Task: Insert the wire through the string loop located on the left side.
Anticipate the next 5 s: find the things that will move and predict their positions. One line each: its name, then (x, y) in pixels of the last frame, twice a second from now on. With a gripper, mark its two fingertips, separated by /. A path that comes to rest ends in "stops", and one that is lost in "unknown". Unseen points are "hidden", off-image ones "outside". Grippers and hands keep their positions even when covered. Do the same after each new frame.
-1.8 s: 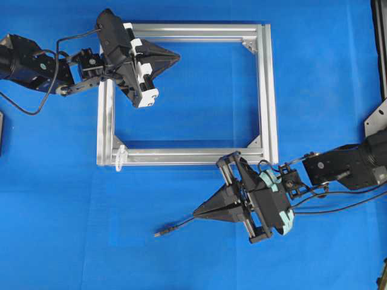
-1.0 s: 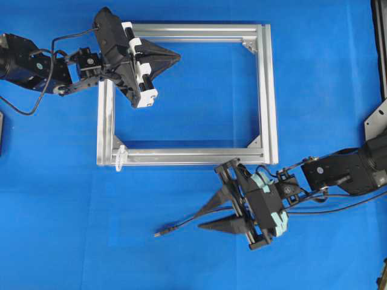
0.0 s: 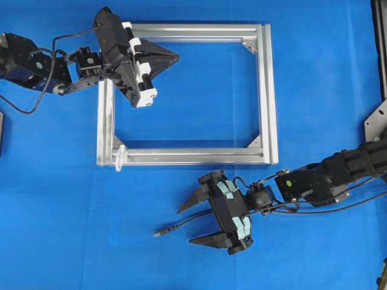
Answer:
black wire with plug: (272, 212) (271, 214) (271, 215) (270, 213) (270, 211) (270, 211) (270, 211) (268, 198) (265, 181) (263, 171) (257, 172)
robot's right gripper: (190, 249)/(179, 215) (184, 231)/(184, 231) (185, 231)/(185, 230) (184, 226)/(183, 226) (184, 226)/(184, 225) (184, 226)/(184, 225) (184, 226)/(184, 225) (181, 206)/(181, 205) (174, 161)/(174, 161) (174, 156)/(174, 156) (160, 157)/(160, 156)

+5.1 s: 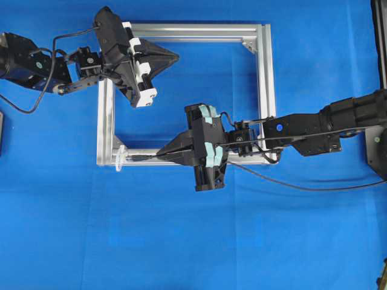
black wire with plug: (255, 172) (254, 173) (253, 174) (253, 174) (253, 174) (248, 174) (239, 176) (236, 177) stops
robot's left gripper: (175, 60)/(176, 62) (175, 60)/(176, 62) (175, 60)/(176, 62) (175, 59)/(176, 62) (175, 60)/(176, 62) (175, 60)/(176, 62) (175, 60)/(176, 62) (172, 62)/(173, 64) (130, 65)/(131, 68) (86, 67)/(87, 69) (90, 98)/(91, 101)
robot's right gripper: (158, 157)/(158, 157) (155, 158)/(155, 157) (155, 158)/(155, 157) (155, 158)/(155, 157) (156, 158)/(156, 158) (148, 158)/(148, 158) (123, 161)/(123, 160) (120, 160)/(120, 159) stops

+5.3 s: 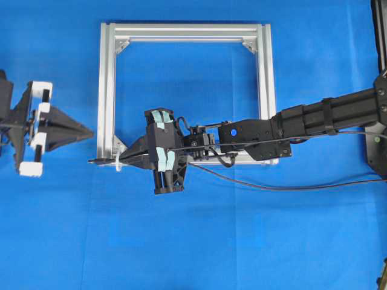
black wire with plug: (236, 177) (236, 177) (236, 177) (236, 177) (236, 176) (236, 176) (236, 176) (236, 176) (236, 177) (235, 178) (227, 179)
robot's left gripper: (85, 134)/(85, 137) (80, 143)/(80, 146) (83, 132)/(76, 165) (90, 131)/(83, 173) (107, 139)/(102, 179) (107, 139)/(102, 179) (111, 150)/(108, 170) (110, 157)/(109, 163) (109, 157)/(109, 163) (109, 158)/(108, 163) (97, 156)/(97, 161)
robot's right gripper: (120, 160)/(120, 159) (120, 160)/(120, 159) (120, 160)/(120, 159) (120, 159)/(120, 159) (120, 158)/(120, 158) (120, 158)/(120, 157) (120, 158)/(120, 157) (120, 158)/(120, 157) (121, 160)/(121, 155) (123, 179)/(124, 141) (123, 178)/(124, 140)

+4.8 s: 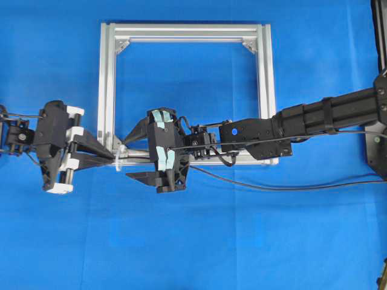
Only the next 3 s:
black wire with plug: (234, 178) (217, 180) (204, 178) (205, 178) (210, 176) stops
robot's left gripper: (107, 157)/(107, 163) (69, 152)/(67, 157) (41, 149)/(40, 155) (43, 149)/(42, 156) (48, 135)/(38, 171) (48, 134)/(38, 171) (50, 130)/(37, 169)
robot's right gripper: (123, 178)/(124, 140) (123, 178)/(124, 140) (123, 178)/(124, 140) (123, 178)/(123, 140) (123, 178)/(123, 140) (118, 175)/(119, 135) (117, 168)/(118, 125)

